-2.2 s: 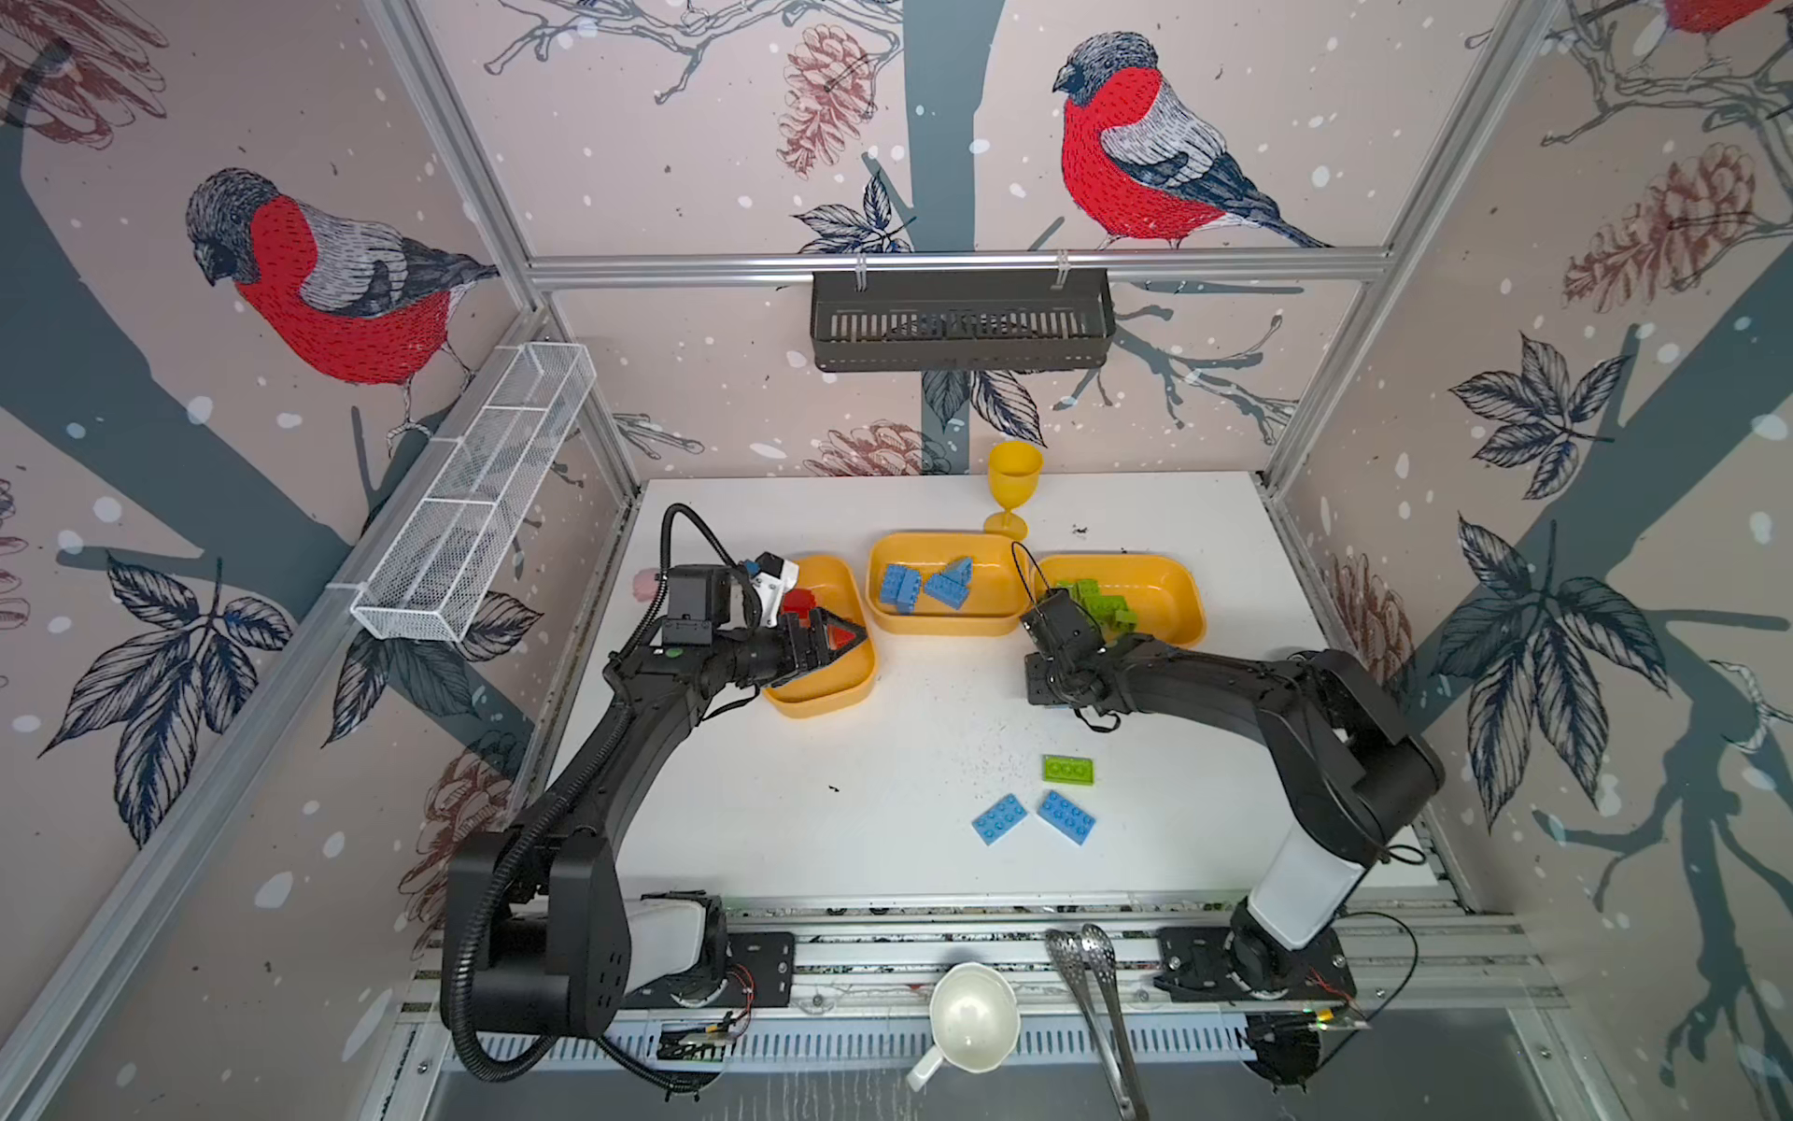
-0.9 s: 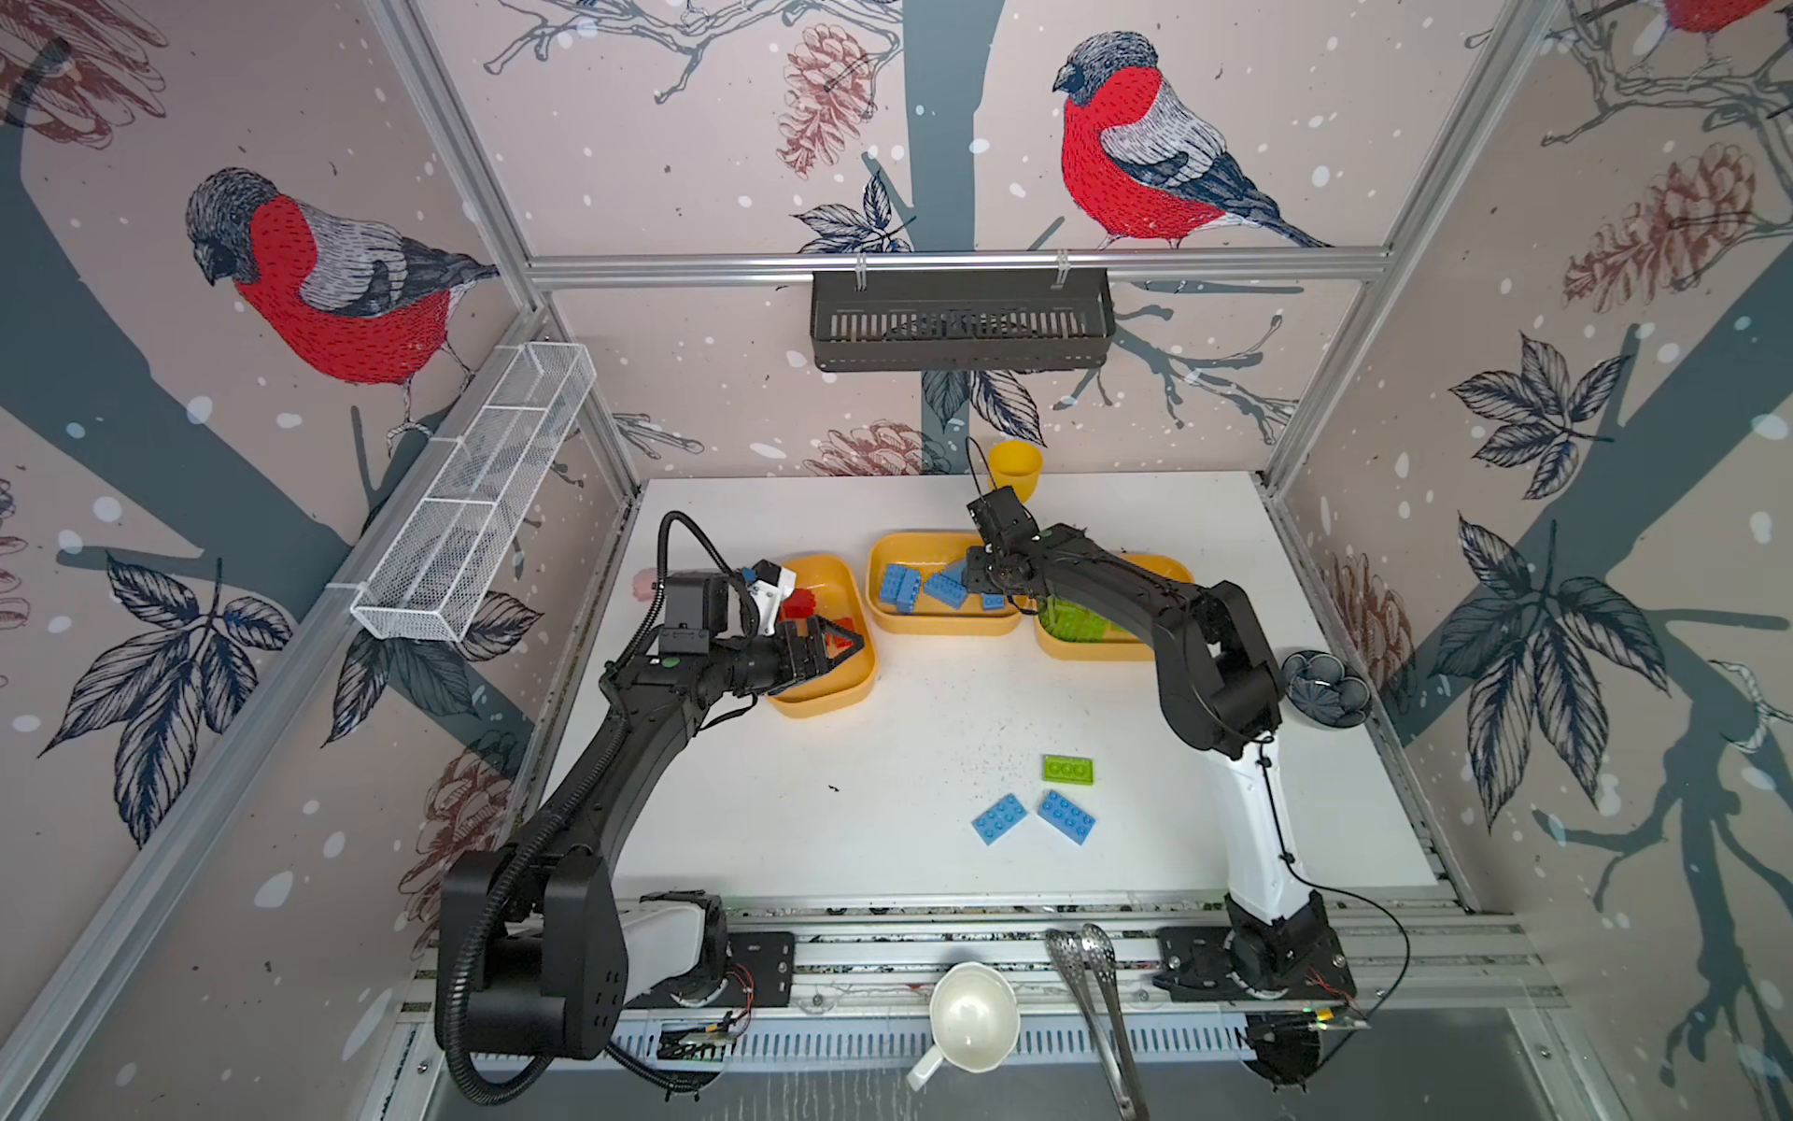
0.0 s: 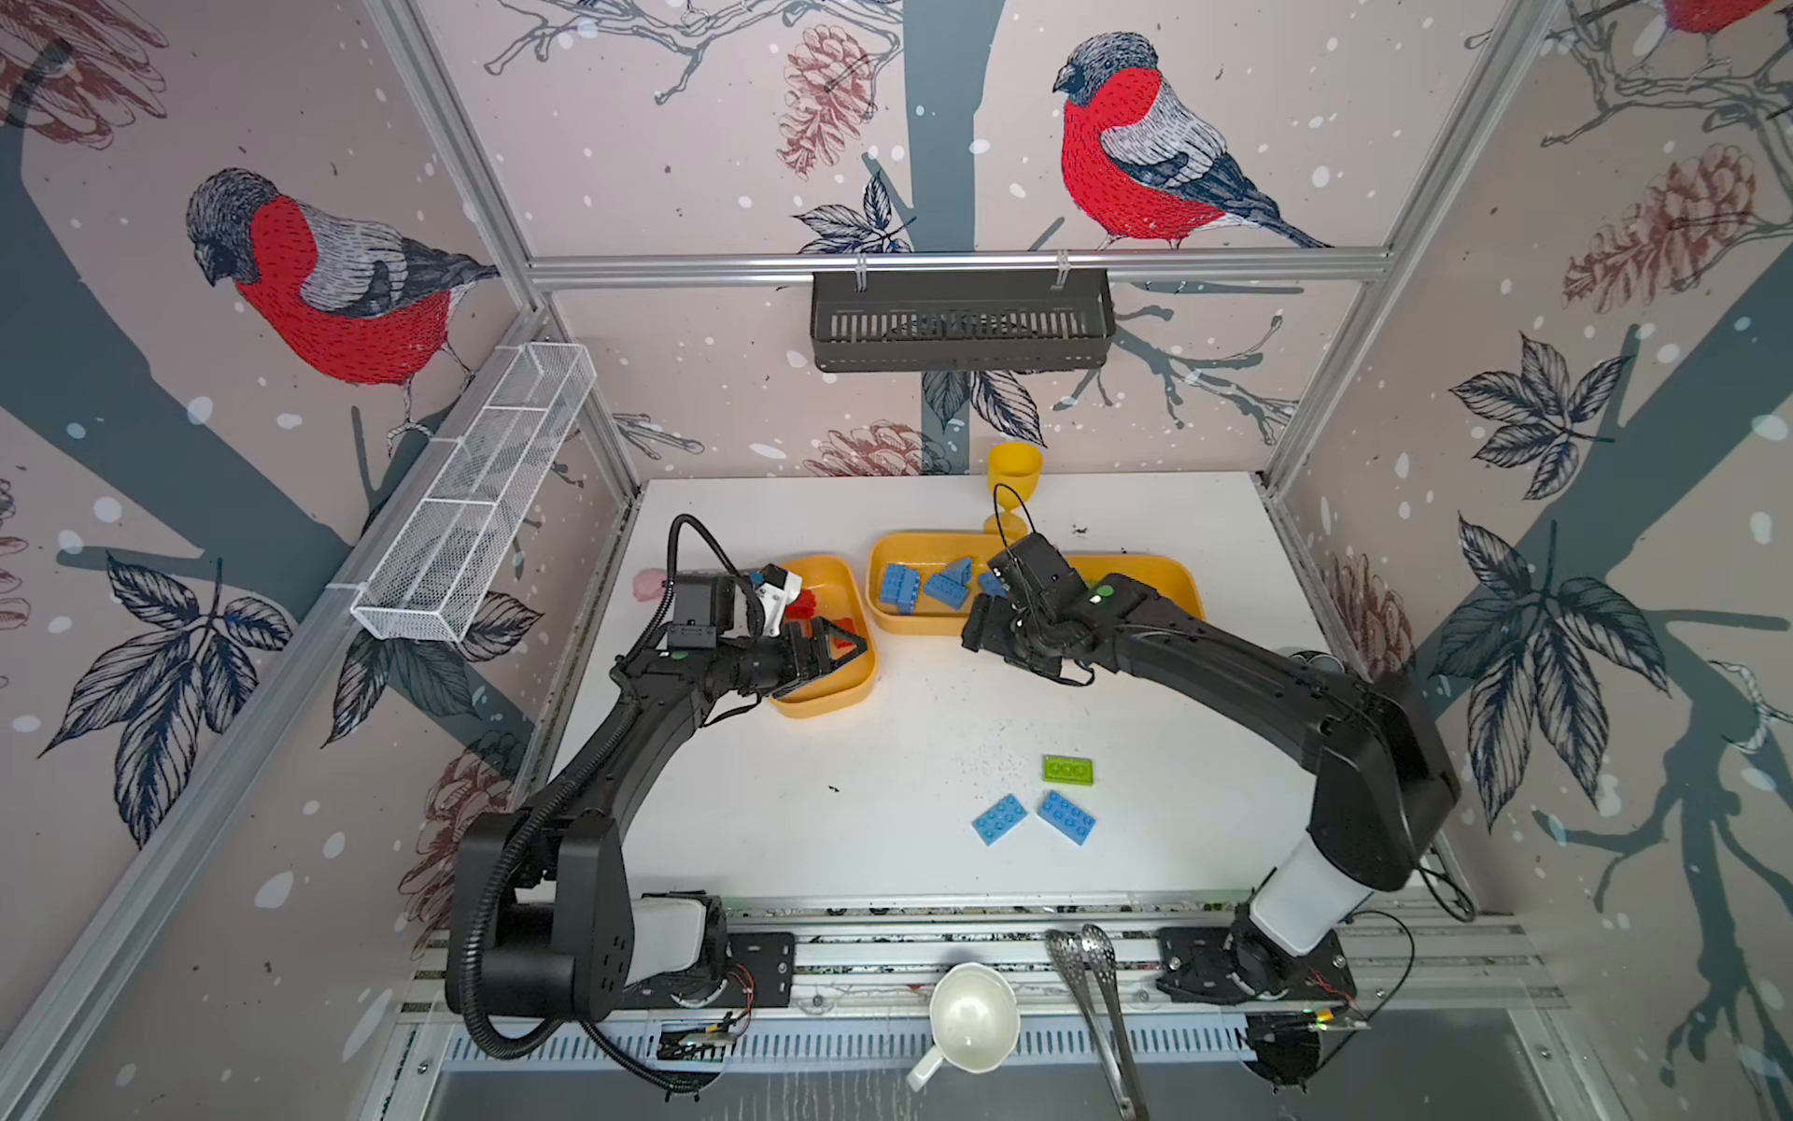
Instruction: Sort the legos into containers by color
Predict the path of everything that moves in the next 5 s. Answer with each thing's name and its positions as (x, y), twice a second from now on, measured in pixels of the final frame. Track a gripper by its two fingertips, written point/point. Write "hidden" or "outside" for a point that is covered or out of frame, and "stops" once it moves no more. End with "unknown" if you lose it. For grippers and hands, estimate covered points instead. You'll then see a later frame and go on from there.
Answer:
blue lego brick: (1000, 818) (1000, 818) (1000, 818) (1000, 818) (1001, 796) (1003, 757) hidden hidden (969, 605) stops
robot's right gripper: (966, 631)/(1018, 651) (980, 724)/(1026, 772) (982, 788)/(1015, 832) (984, 807)/(1006, 837) (990, 809)/(1007, 829) (990, 710)/(1008, 727) (1001, 586)/(1021, 596) (968, 575)/(994, 583) (975, 580)/(1024, 592) (1022, 688)/(1077, 682) (1062, 736)/(1098, 701)

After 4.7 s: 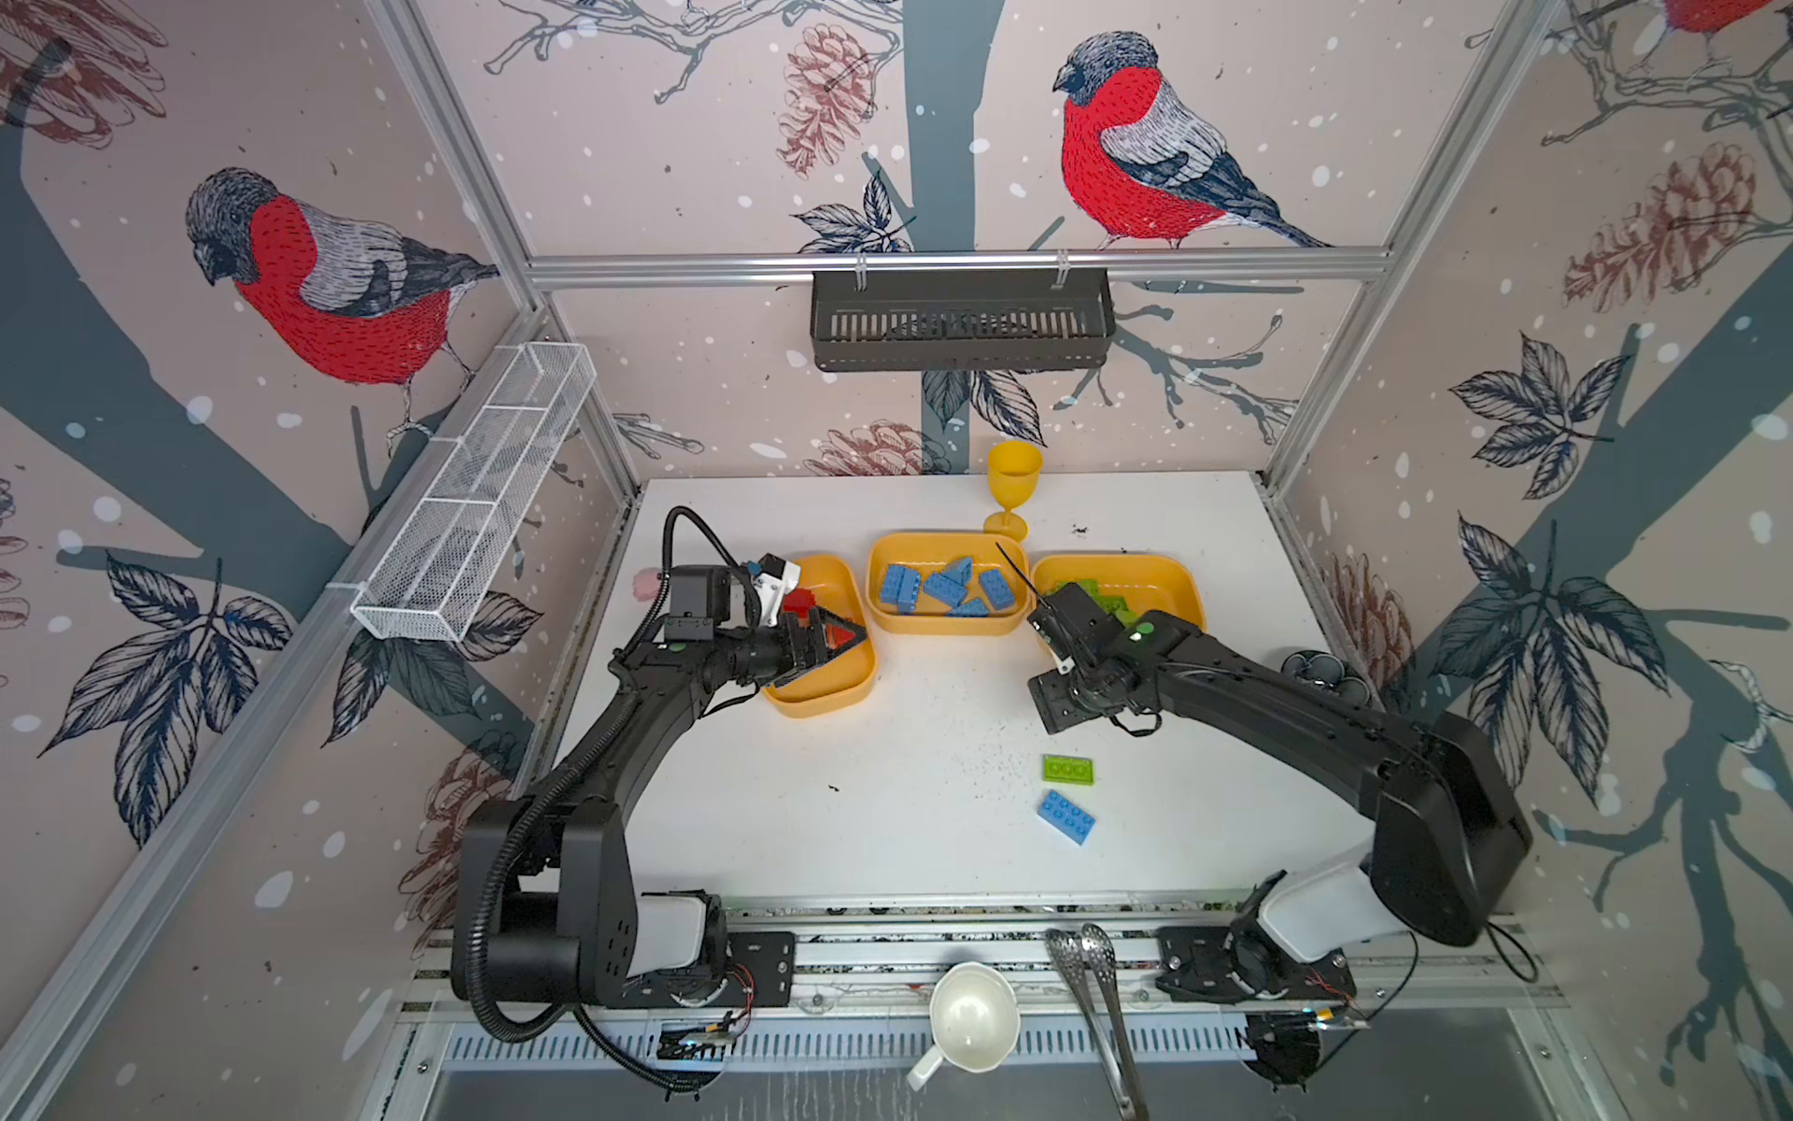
green lego brick: (1067, 768) (1067, 768) hidden hidden hidden hidden hidden hidden hidden (1146, 594) (1146, 594)
robot's right gripper: (1044, 708)/(1096, 688) (1063, 752)/(1093, 712) (1075, 786)/(1092, 748) (1060, 783)/(1067, 761) (1053, 703)/(1064, 685) (1118, 617)/(1131, 602) (1125, 604)/(1136, 587) (1101, 608)/(1123, 572) (1052, 647)/(1091, 620) (1036, 774)/(1078, 751) (1039, 820)/(1078, 797)

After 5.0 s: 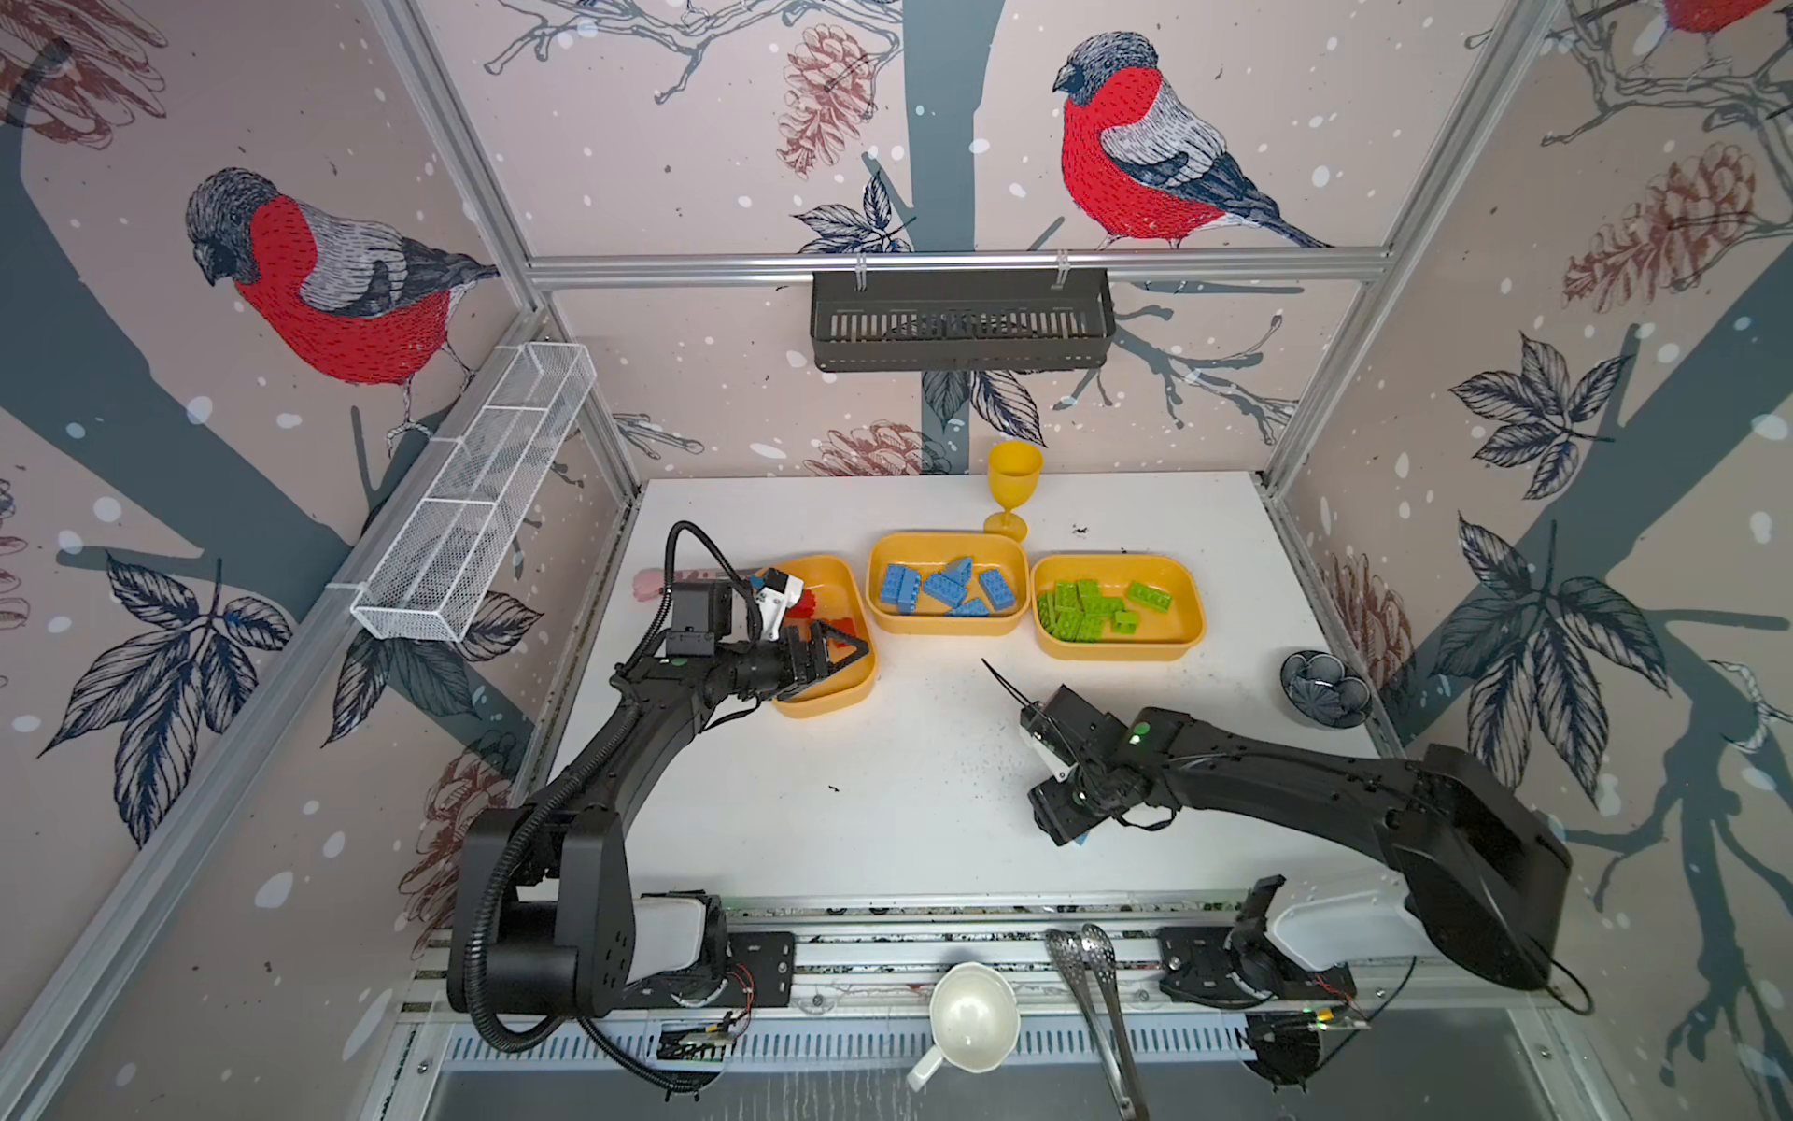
blue lego brick: (1065, 816) hidden hidden hidden hidden (972, 586) stops
robot's left gripper: (834, 665)/(866, 648) (834, 666)/(866, 649) (835, 663)/(866, 646) (834, 652)/(865, 636) (827, 652)/(859, 634) (718, 628)/(776, 606) (658, 652)/(725, 632) (667, 646)/(734, 632) (680, 633)/(746, 624) stops
robot's right gripper: (1039, 823)/(1077, 799) (1049, 832)/(1070, 817) (1030, 714)/(1051, 704) (988, 574)/(1008, 569) (959, 569)/(998, 566) (1081, 567)/(1141, 570) (1177, 637)/(1249, 647) (1174, 626)/(1244, 633) stops

